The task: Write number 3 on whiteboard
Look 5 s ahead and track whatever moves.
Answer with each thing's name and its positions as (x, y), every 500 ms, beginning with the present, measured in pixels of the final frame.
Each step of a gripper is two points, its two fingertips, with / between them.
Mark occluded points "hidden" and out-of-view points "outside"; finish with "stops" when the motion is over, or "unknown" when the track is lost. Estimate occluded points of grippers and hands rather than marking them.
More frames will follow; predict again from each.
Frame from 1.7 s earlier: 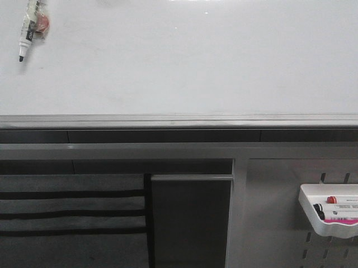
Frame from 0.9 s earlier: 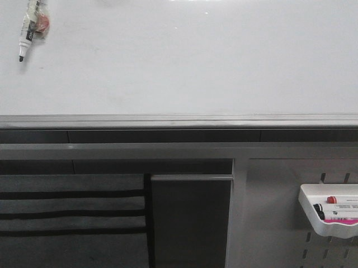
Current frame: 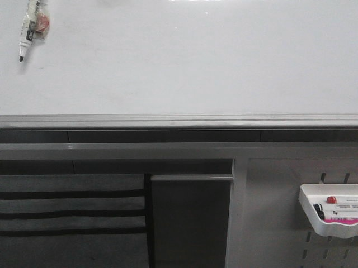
black marker with taped red magnet: (32, 23) (32, 23) (32, 23) (32, 23) (32, 23) (32, 23) (32, 23) (32, 23) (30, 19) (32, 4) (83, 17)
left gripper: outside outside outside outside outside outside outside (50, 44)/(47, 15) (43, 41)/(48, 22) (27, 34)/(24, 22) (55, 63)/(57, 40)
right gripper: outside outside outside outside outside outside outside (311, 20)/(349, 30) (315, 16)/(349, 25) (320, 4)/(338, 11) (229, 25)/(257, 29)

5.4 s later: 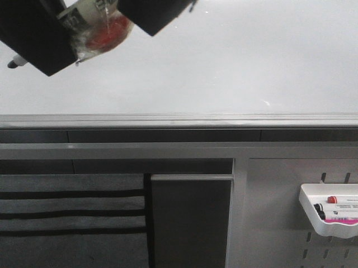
black marker with taped red magnet: (92, 18) (93, 18) (97, 19) (169, 8) (219, 0) (225, 0) (170, 15) (161, 44) (152, 68) (159, 38) (177, 30)
left gripper: (63, 67)/(65, 39) (63, 67)/(65, 39) (67, 66)/(69, 36) outside outside outside outside outside outside outside (75, 51)/(77, 19)
right gripper: (136, 25)/(163, 11) (131, 13)/(152, 11) (135, 12)/(150, 9) outside outside outside (186, 6)/(196, 8) (168, 35)/(181, 38) (158, 61)/(172, 63) (183, 28)/(195, 27) (220, 19)/(229, 13)

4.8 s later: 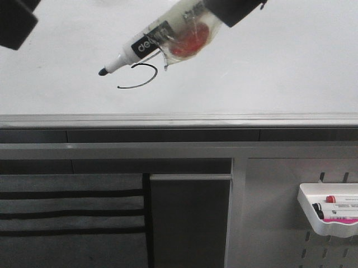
black marker with taped red magnet: (176, 30) (177, 30) (177, 30) (146, 27) (34, 14) (17, 25) (24, 36) (23, 40) stops
left gripper: (26, 37)/(34, 7) (149, 71)/(143, 37) (143, 71)/(145, 48) (119, 64)/(118, 44) (31, 40)/(28, 28) (19, 52)/(30, 35) (23, 59)/(32, 42) outside outside outside outside
right gripper: (219, 18)/(228, 12) (220, 20)/(229, 13) (221, 19)/(230, 12) (224, 18)/(235, 8) outside outside outside outside outside outside outside

